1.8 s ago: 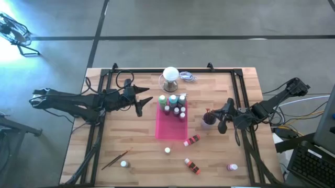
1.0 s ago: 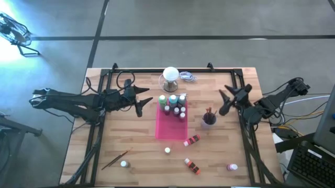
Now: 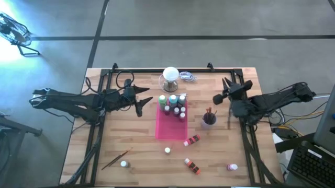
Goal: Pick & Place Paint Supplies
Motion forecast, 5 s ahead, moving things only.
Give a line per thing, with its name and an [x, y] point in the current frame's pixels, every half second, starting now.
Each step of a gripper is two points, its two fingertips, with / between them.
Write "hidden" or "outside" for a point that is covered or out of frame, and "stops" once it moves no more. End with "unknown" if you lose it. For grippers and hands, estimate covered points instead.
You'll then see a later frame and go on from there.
robot's left gripper: [149, 89]/[153, 97] [150, 89]/[154, 97] [148, 96]/[150, 104] [148, 111]/[150, 118] [156, 134]/[156, 142] [163, 147]/[161, 155] [164, 148]/[163, 156] [166, 145]/[164, 154] [168, 146]/[165, 155] stops
robot's right gripper: [223, 79]/[224, 78] [195, 87]/[195, 86] [191, 89]/[191, 89] [193, 86]/[193, 86] [193, 86]/[193, 86] [193, 89]/[193, 88] [193, 91]/[193, 91] stops

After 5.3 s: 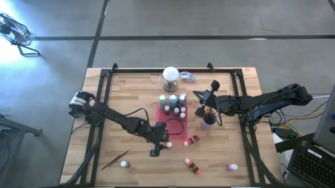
small paint bottle with cream cap: [168, 146] [168, 147] [168, 147] [168, 147] [168, 145] [168, 141] [167, 138] [165, 130] [163, 120] [161, 111] [161, 111]
robot's left gripper: [168, 142]/[167, 148] [169, 143]/[167, 149] [170, 142]/[169, 151] [172, 143]/[170, 151] [172, 143]/[171, 151] [172, 145]/[171, 149] [173, 143]/[171, 147] [170, 110]/[171, 115] [168, 109]/[170, 113] [160, 106]/[163, 109] [160, 107]/[163, 110]

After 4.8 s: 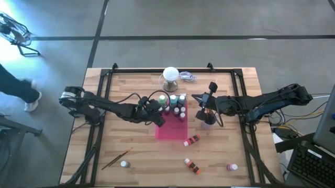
robot's left gripper: [160, 106]/[163, 109] [161, 107]/[163, 110] [161, 106]/[165, 111] [156, 113]/[159, 120] [144, 137]/[145, 145] [126, 159]/[127, 165] [120, 167]/[121, 171] [127, 160]/[130, 166] [128, 156]/[132, 164] [128, 155]/[132, 163] [129, 155]/[131, 161]
robot's right gripper: [192, 95]/[192, 95] [192, 95]/[192, 95] [192, 95]/[192, 95] [192, 96]/[192, 96] [192, 96]/[192, 96] [193, 98]/[193, 98] [194, 103]/[194, 103] stops

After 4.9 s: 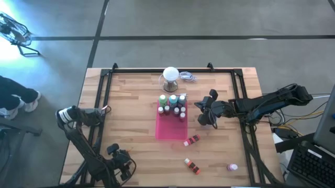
robot's left gripper: [128, 155]/[132, 162] [134, 151]/[136, 156] [149, 150]/[151, 155] [165, 145]/[165, 151] [173, 136]/[173, 142] [174, 122]/[175, 127] [173, 114]/[174, 119] [171, 111]/[173, 115] [172, 111]/[174, 116] [170, 113]/[173, 117] [172, 119]/[174, 123]
robot's right gripper: [194, 104]/[194, 104] [193, 103]/[193, 103] [182, 116]/[182, 116] [179, 137]/[179, 137] [182, 138]/[180, 134] [194, 108]/[196, 103] [205, 94]/[208, 89] stops

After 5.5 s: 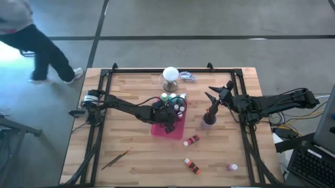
robot's left gripper: [169, 113]/[172, 118] [173, 118]/[175, 122] [175, 119]/[177, 123] [175, 119]/[177, 125] [167, 117]/[170, 124] [161, 118]/[166, 124] [156, 118]/[162, 123] [158, 119]/[164, 124] [158, 120]/[163, 125] [161, 120]/[166, 126] [161, 119]/[161, 127]

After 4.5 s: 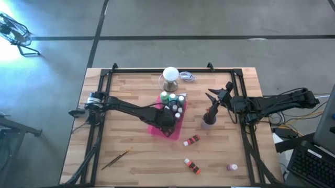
robot's left gripper: [161, 120]/[166, 126] [161, 119]/[161, 127] [166, 117]/[162, 123] [166, 116]/[161, 121] [167, 116]/[162, 122] [166, 115]/[161, 120] [165, 118]/[161, 121] [165, 118]/[161, 121] [166, 119]/[163, 121] [166, 119]/[163, 122] [168, 122]/[166, 124]

